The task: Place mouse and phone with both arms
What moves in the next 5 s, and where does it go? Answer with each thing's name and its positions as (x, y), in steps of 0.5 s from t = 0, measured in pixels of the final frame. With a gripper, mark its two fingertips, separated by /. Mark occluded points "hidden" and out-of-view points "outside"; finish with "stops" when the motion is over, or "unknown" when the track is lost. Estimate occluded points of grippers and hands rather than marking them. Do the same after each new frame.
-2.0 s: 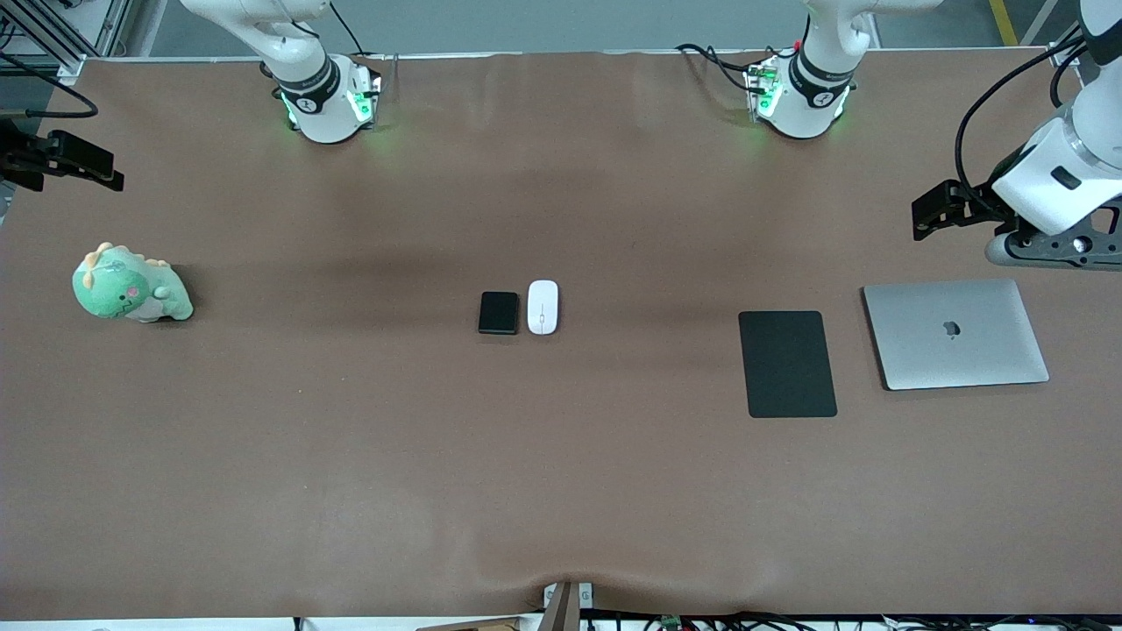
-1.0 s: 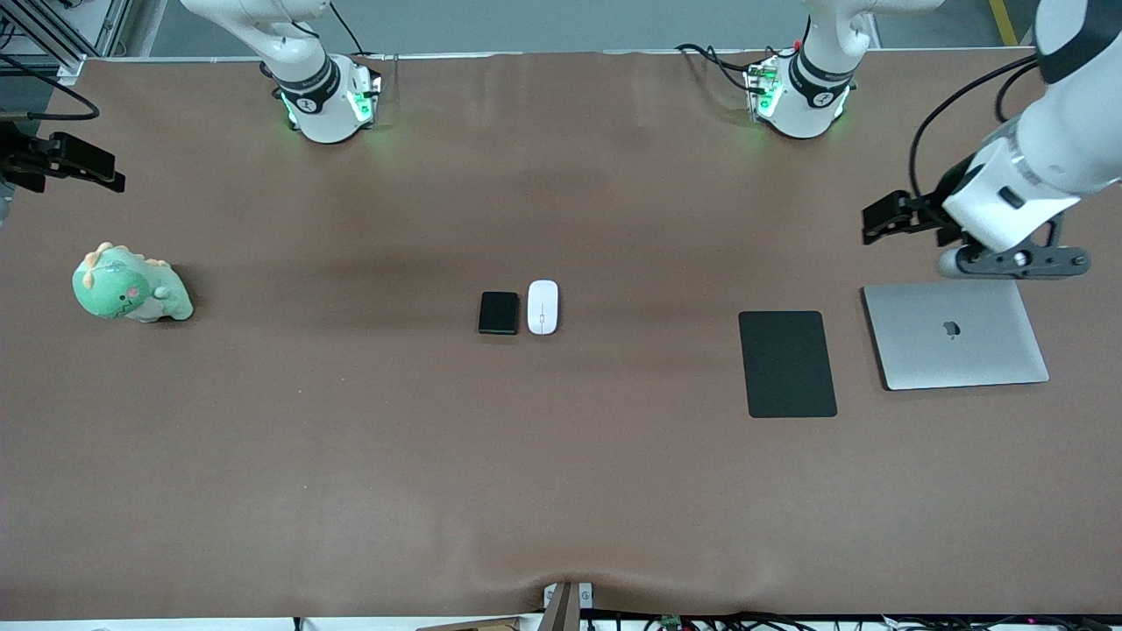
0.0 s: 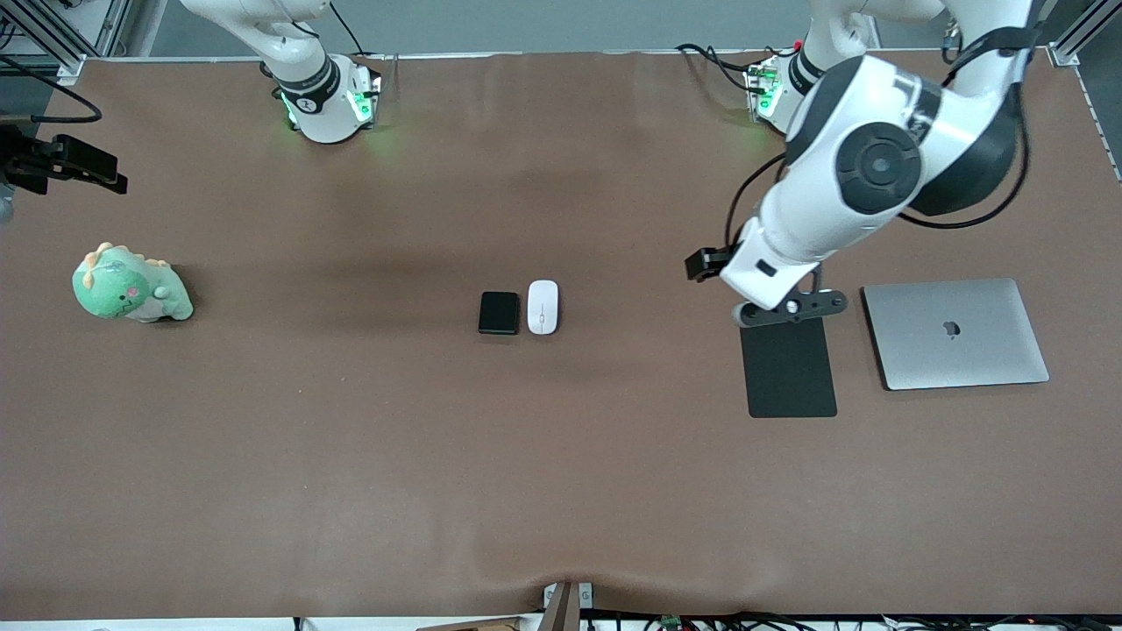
robot's left gripper: (701, 276)/(761, 267) (643, 273)/(700, 263) (609, 271)/(666, 262) (579, 289)/(634, 282) (537, 291)/(587, 287) (522, 290)/(568, 291) (524, 299)/(569, 300) (523, 305)/(567, 306) (524, 307)/(568, 309) (530, 311)/(558, 312) (532, 319)/(561, 319)
robot's right gripper: (49, 188)/(123, 187) (50, 189)/(124, 188) (55, 190)/(128, 189) (68, 193)/(138, 190) (76, 199)/(146, 195) (82, 202)/(152, 197) (89, 209)/(157, 204) (109, 226)/(175, 221) (137, 248)/(198, 244) (157, 257)/(217, 252) (207, 261)/(268, 259)

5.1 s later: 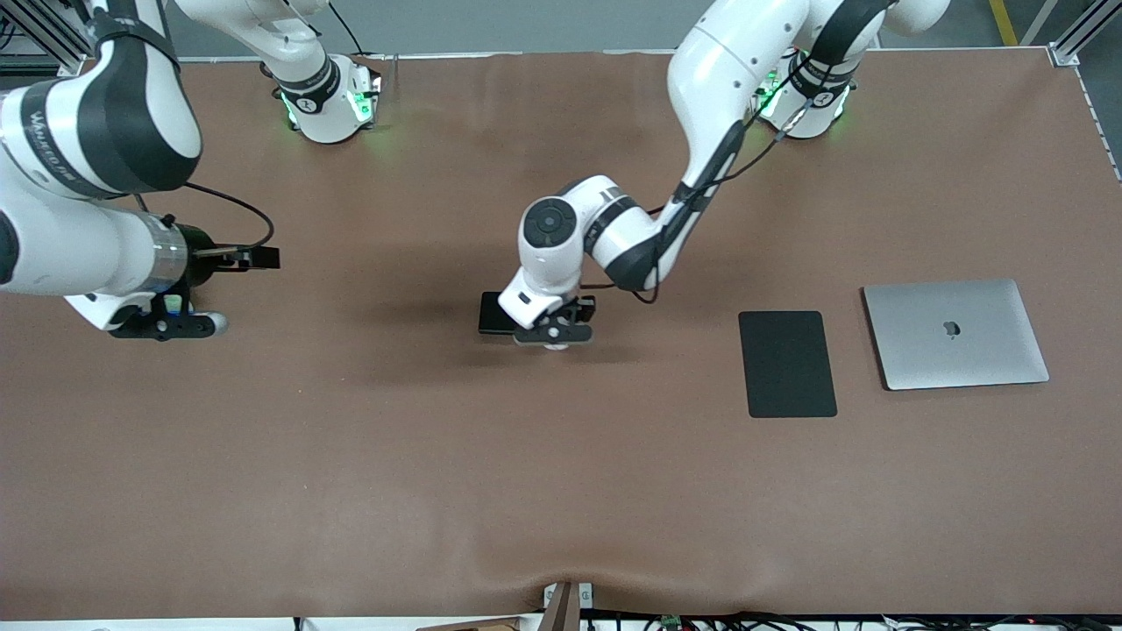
white computer mouse: (556, 323) hidden hidden hidden (812, 386) (801, 380) (789, 374) (788, 368) (796, 363) stops
small black phone: (498, 312) (498, 312) (498, 312) (498, 312) (498, 312) (498, 312) (498, 312) (498, 312) (491, 312) (451, 312) (397, 312)
robot's left gripper: (539, 325)/(569, 325) (628, 380)/(660, 372) (760, 407)/(794, 400) (796, 402)/(828, 396) (799, 397)/(831, 391) (774, 387)/(805, 383) (766, 382)/(797, 380) (773, 377)/(804, 376) (780, 371)/(810, 370) stops
robot's right gripper: (216, 261)/(276, 260) (274, 271)/(332, 273) (349, 275)/(403, 278) (403, 286)/(453, 290) (440, 298)/(486, 302) (460, 311)/(505, 313) (471, 315)/(514, 317) (480, 314)/(520, 316) (480, 313)/(515, 316) (431, 312)/(469, 317) (377, 312)/(415, 319)

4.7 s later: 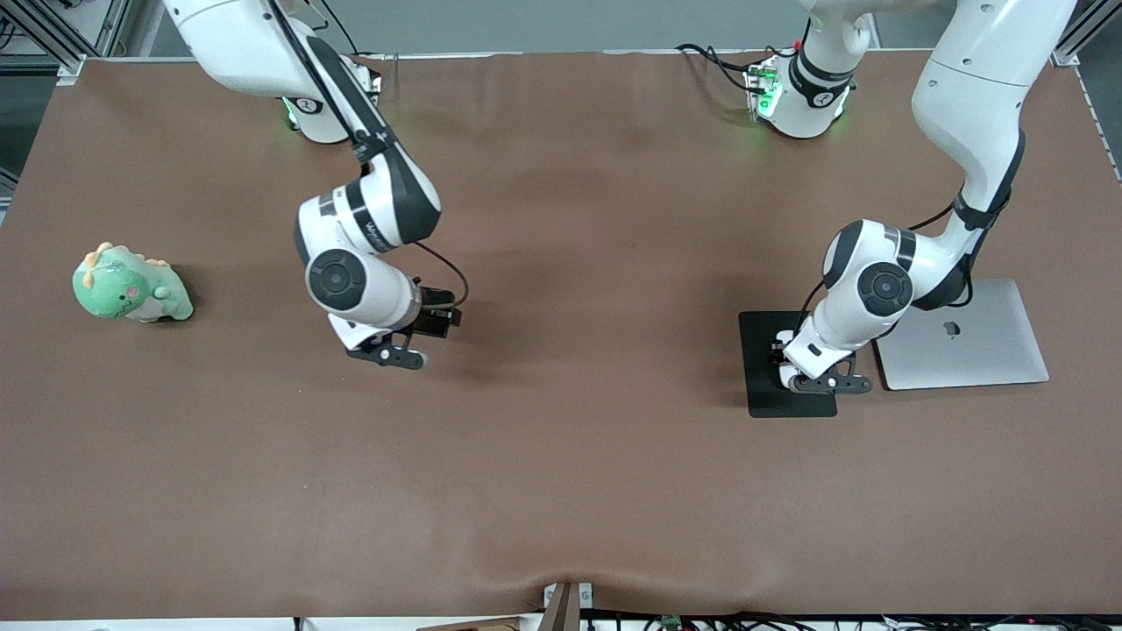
small black phone: (431, 312) (380, 312) (337, 309) (310, 307) (290, 304) (276, 301) stops
robot's left gripper: (778, 364)/(807, 365) (774, 363)/(809, 364) (774, 367)/(821, 369) (825, 361)/(881, 361) (876, 342)/(940, 342) (923, 279)/(993, 278) (961, 238)/(1038, 240) (962, 222)/(1038, 224) (957, 209)/(1031, 210) stops
robot's right gripper: (413, 312)/(451, 318) (362, 311)/(400, 318) (316, 310)/(353, 316) (293, 306)/(330, 311) (275, 307)/(310, 311) (257, 303)/(291, 305) (251, 301)/(285, 302) (256, 302)/(289, 302) (241, 305)/(282, 305) (209, 298)/(257, 292) (180, 309)/(236, 300)

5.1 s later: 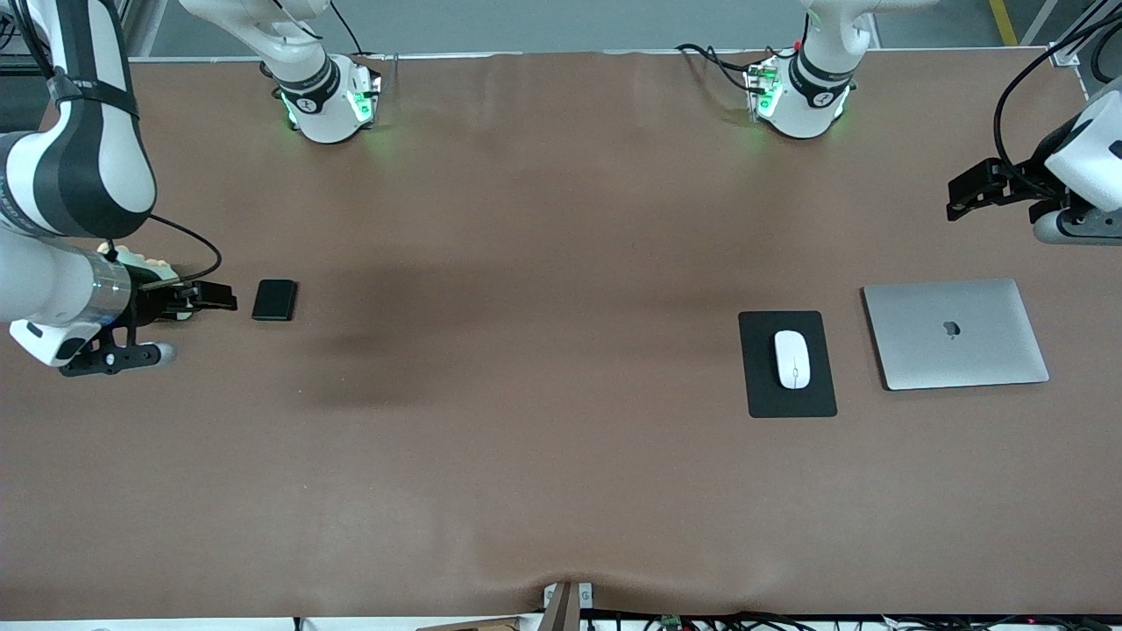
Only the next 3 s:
robot's right gripper: (177, 314)/(233, 304) (135, 310)/(196, 301) (94, 291)/(162, 280) (54, 212)/(130, 198) (56, 169)/(132, 155) (52, 168)/(127, 157) (45, 170)/(120, 160)

